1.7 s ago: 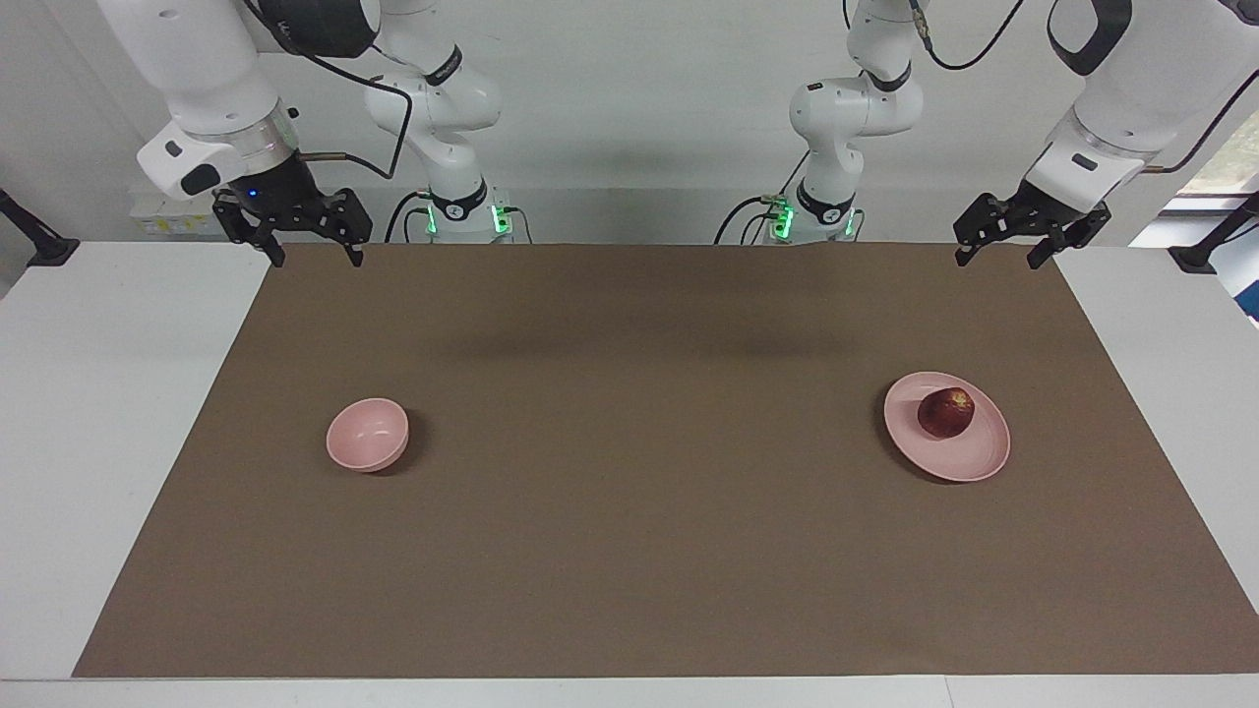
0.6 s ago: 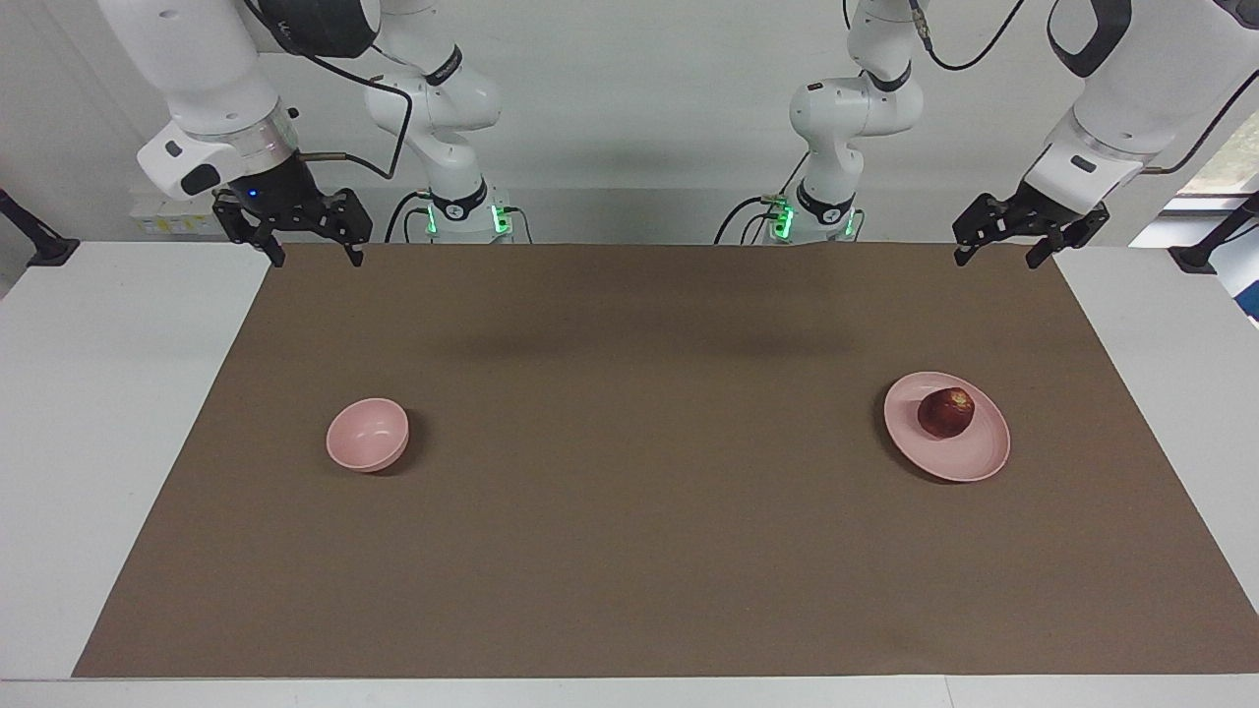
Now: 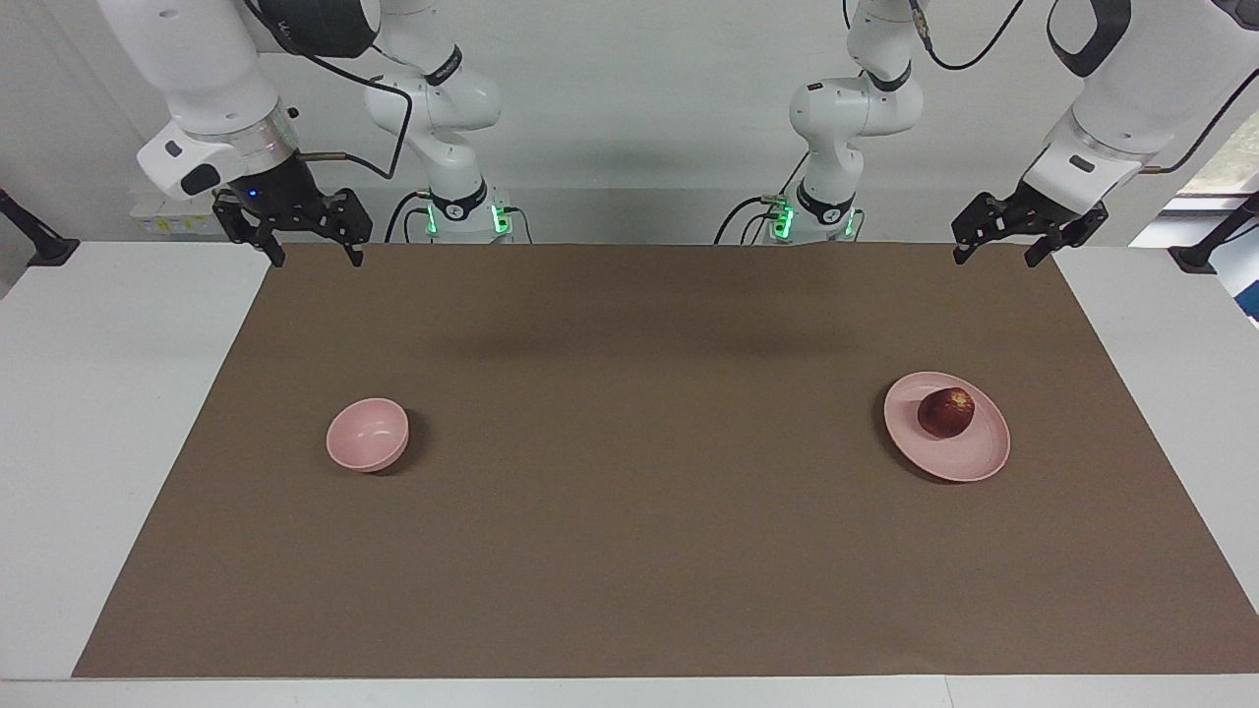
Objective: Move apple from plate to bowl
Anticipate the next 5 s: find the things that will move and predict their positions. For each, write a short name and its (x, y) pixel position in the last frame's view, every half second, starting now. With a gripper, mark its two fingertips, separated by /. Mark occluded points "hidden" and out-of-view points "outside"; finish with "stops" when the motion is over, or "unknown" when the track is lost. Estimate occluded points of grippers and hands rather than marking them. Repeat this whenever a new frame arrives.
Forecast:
red apple: (946, 411) (946, 411) (946, 411) (946, 411) (946, 411) (947, 411) (950, 413) (952, 408) (957, 398) (932, 386) (868, 380)
robot's left gripper: (962, 258)/(1028, 260) (957, 256)/(1023, 258) (952, 295)/(1015, 295) (959, 328)/(1018, 325) (948, 368)/(1004, 365) (935, 405)/(988, 401) (934, 419)/(985, 415) (932, 420)/(975, 416) (940, 406)/(982, 397) (932, 394)/(963, 375) (867, 405)/(879, 373)
robot's right gripper: (283, 260)/(355, 260) (283, 260)/(355, 260) (283, 260)/(355, 260) (283, 260)/(355, 260) (283, 260)/(355, 260) (283, 260)/(355, 260) (283, 260)/(355, 260) (283, 260)/(355, 260) (281, 260)/(353, 260) (283, 257)/(354, 257) (375, 288)/(431, 272)

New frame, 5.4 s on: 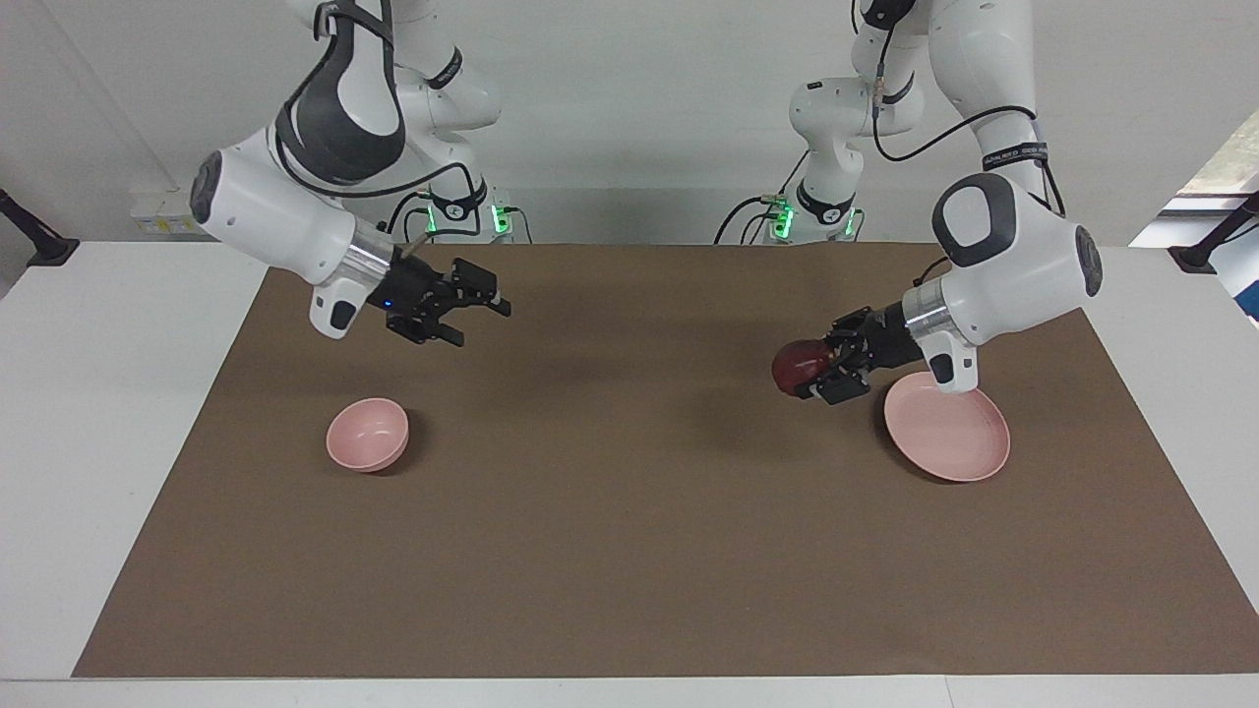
red apple: (803, 368) (740, 346) (700, 323) (660, 314) (635, 304) (628, 301) (626, 299) (627, 299) (614, 306) (568, 323) (482, 353)
robot's left gripper: (799, 393)/(808, 356) (737, 371)/(744, 334) (696, 350)/(701, 312) (642, 339)/(651, 304) (631, 327)/(642, 294) (620, 322)/(633, 288) (620, 322)/(633, 289) (620, 322)/(633, 288) (619, 317)/(633, 277) (630, 325)/(648, 288) (690, 360)/(711, 324)
robot's right gripper: (464, 338)/(507, 311) (561, 350)/(594, 315) (599, 339)/(623, 295) (620, 327)/(637, 277) (623, 332)/(640, 279) (626, 334)/(643, 282) (624, 331)/(641, 281) (626, 326)/(641, 280) (615, 330)/(633, 285) (559, 346)/(588, 304) (465, 378)/(504, 342)

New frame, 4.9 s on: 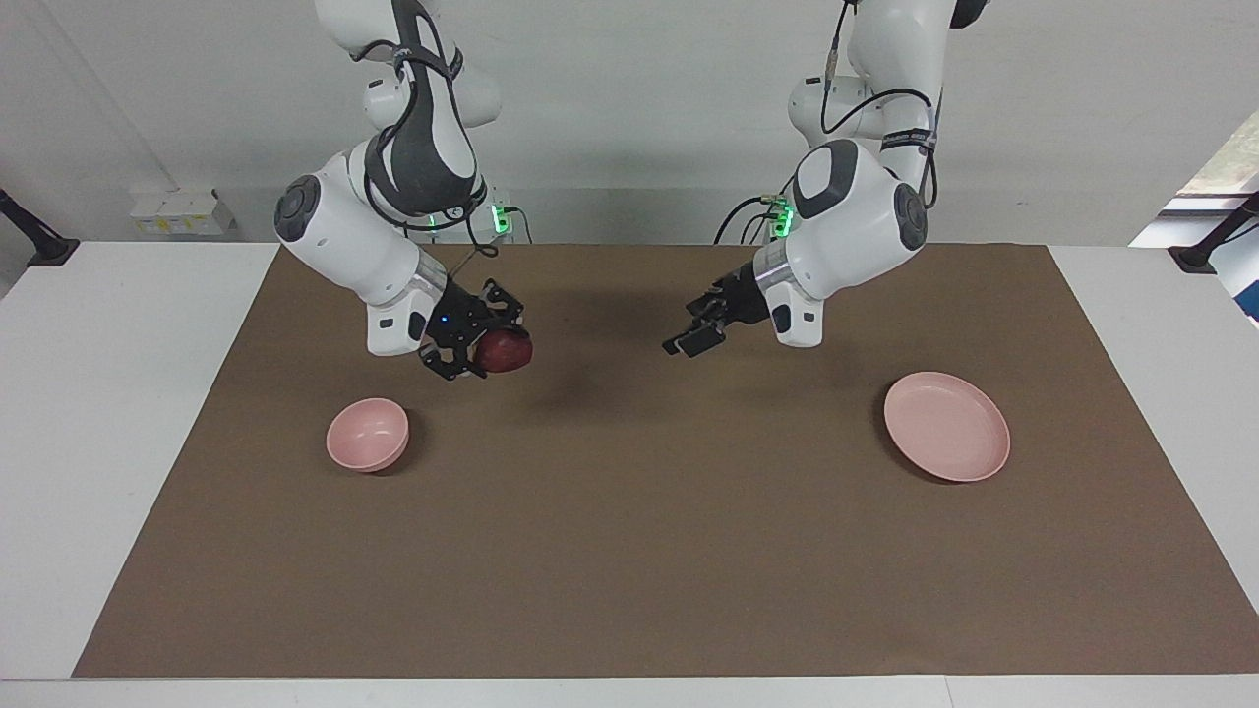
red apple: (502, 348) (432, 364) (355, 388) (355, 415) (359, 435) stops
robot's left gripper: (669, 349)/(690, 314) (759, 386)/(780, 349) (846, 401)/(877, 370) (919, 380)/(966, 363) (946, 339)/(1008, 329) (962, 288)/(1029, 283) (962, 288)/(1030, 284) (968, 281)/(1037, 281) (968, 268)/(1038, 270) stops
robot's right gripper: (485, 372)/(523, 335) (407, 385)/(452, 356) (321, 404)/(374, 384) (325, 431)/(377, 415) (329, 438)/(383, 422) (333, 428)/(392, 413) (366, 372)/(429, 361) (326, 301)/(394, 300) (302, 260)/(371, 260) stops

